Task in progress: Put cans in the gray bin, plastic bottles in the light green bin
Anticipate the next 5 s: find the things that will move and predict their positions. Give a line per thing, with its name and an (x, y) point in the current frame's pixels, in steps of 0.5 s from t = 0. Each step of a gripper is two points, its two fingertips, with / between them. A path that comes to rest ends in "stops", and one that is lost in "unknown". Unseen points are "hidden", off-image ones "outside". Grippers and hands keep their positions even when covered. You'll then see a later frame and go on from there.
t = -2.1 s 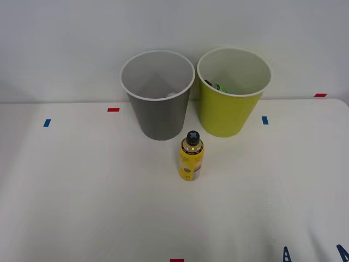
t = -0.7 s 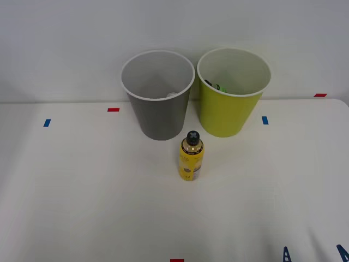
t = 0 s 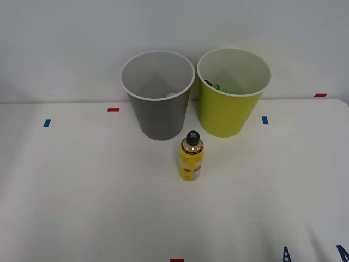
robot's right gripper: (288, 250)/(337, 248) (288, 250)/(337, 248) (288, 250)/(337, 248) (288, 250)/(337, 248) (288, 250)/(337, 248) (288, 250)/(337, 248) (288, 250)/(337, 248) (288, 250)/(337, 248) (280, 254)/(328, 249) (262, 258)/(306, 243) (247, 253)/(287, 234)

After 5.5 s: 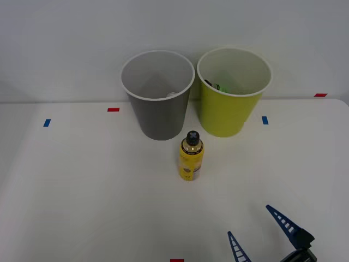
yellow plastic bottle with black cap: (191, 158) (191, 158) (191, 158) (191, 158) (191, 158) (191, 158) (191, 158) (192, 158) (192, 159) (192, 157) (202, 147)
robot's right gripper: (231, 233)/(266, 209) (212, 205)/(247, 186) (191, 187)/(224, 169) (177, 162)/(209, 149) (172, 156)/(206, 144) (171, 152)/(204, 140) (171, 148)/(204, 136) (177, 145)/(195, 138) (183, 144)/(190, 141) (183, 143)/(190, 139) (193, 130)/(202, 127)

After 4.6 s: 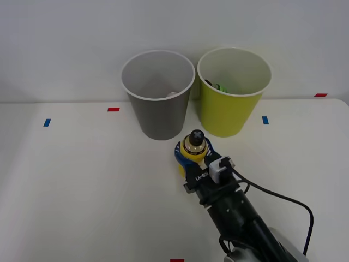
yellow plastic bottle with black cap: (193, 156) (206, 143) (232, 101) (252, 44) (255, 24) (252, 24) (246, 36) (241, 60) (236, 84) (234, 97) (234, 97)
robot's right gripper: (182, 139)/(190, 135) (197, 126)/(207, 122) (224, 72)/(234, 70) (247, 12)/(257, 13) (252, 2)/(260, 4) (246, 5)/(254, 6) (233, 6)/(259, 8) (225, 0)/(261, 3) (238, 6)/(276, 7) (267, 59)/(303, 61) (283, 113)/(317, 117)

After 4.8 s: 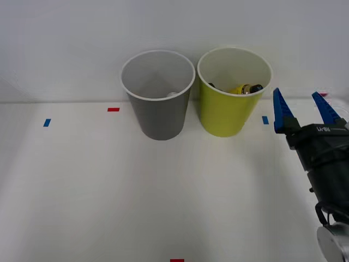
robot's right gripper: (278, 89)/(314, 92) (282, 129)/(313, 139) (274, 144)/(305, 156) (265, 174)/(304, 182) (242, 198)/(285, 193) (240, 211)/(282, 204) (241, 225)/(278, 219) (239, 228)/(277, 224) (238, 232)/(278, 225) (243, 232)/(283, 225) (243, 232)/(283, 225)

